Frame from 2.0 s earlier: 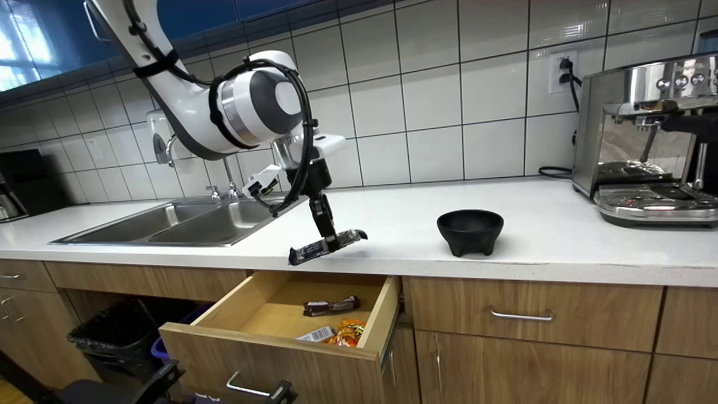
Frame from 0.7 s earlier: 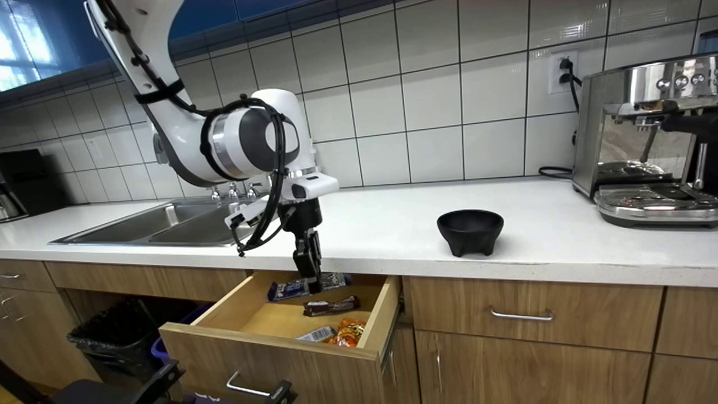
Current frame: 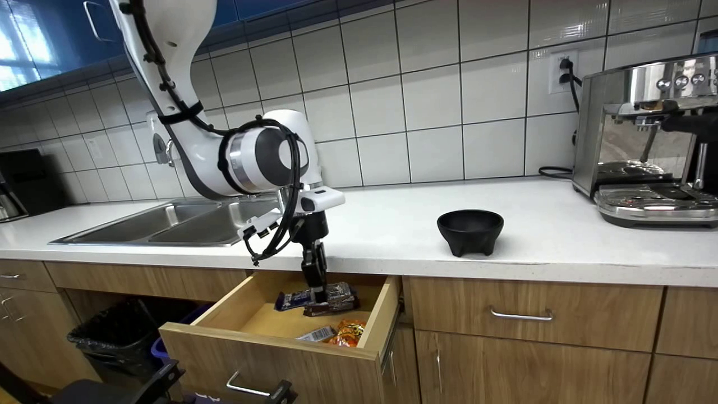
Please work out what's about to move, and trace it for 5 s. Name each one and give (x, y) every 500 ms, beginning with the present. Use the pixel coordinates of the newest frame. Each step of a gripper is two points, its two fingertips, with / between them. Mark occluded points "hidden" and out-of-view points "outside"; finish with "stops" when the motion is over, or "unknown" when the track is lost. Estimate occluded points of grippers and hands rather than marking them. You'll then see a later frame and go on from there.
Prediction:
dark blue wrapped snack bar: (314, 296) (326, 323) stops
gripper: (323, 301)/(323, 295) (323, 303)/(323, 292) (321, 304)/(319, 287) (315, 303)/(309, 292) (313, 306)/(299, 300) (315, 306)/(297, 302) (316, 306)/(296, 302) (310, 309)/(280, 306) (297, 323)/(261, 320) (285, 340)/(246, 336) (275, 353)/(232, 349)

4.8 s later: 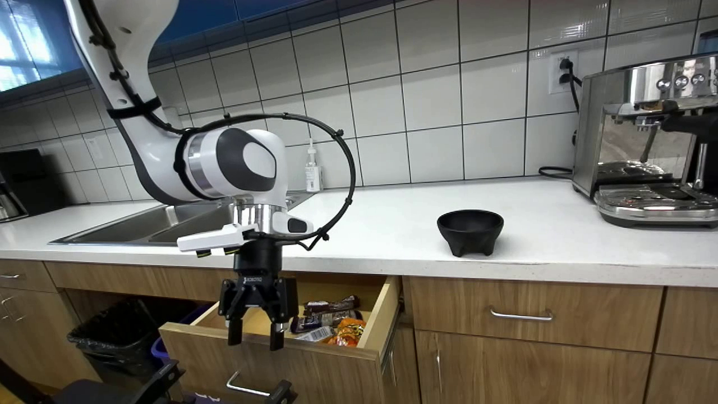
dark blue wrapped snack bar: (325, 321) (325, 321) (326, 320) (331, 311) (336, 302) (339, 297) (341, 295) (343, 292) (344, 290) hidden hidden
wooden drawer with metal handle: (287, 339) (287, 339) (288, 338) (294, 336) (299, 332) (302, 329) (304, 327) (306, 325) (309, 320) (315, 313) (320, 308)
gripper: (277, 348)/(236, 344) (277, 356)/(234, 352) (279, 360)/(237, 355) (287, 351)/(246, 346) (299, 341)/(260, 335) (309, 335)/(272, 329) (315, 332)/(281, 326) (316, 333)/(282, 327) (323, 323)/(289, 317) (332, 308)/(301, 304) (339, 296)/(310, 292)

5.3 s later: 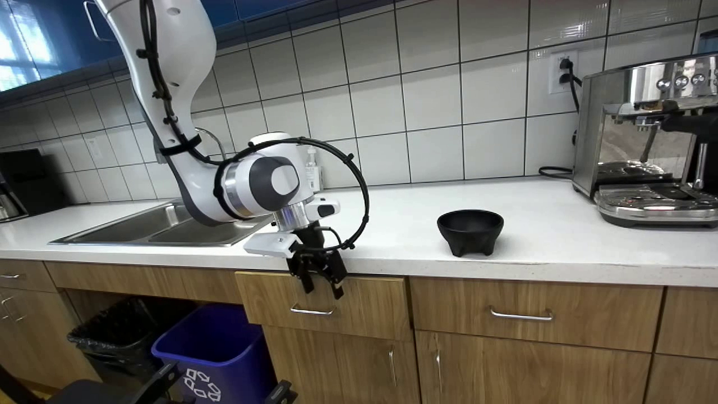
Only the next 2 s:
gripper: (339, 296)/(310, 292) (334, 292)/(304, 289) (333, 283)/(303, 280) (326, 275)/(292, 273) (325, 264)/(290, 262)

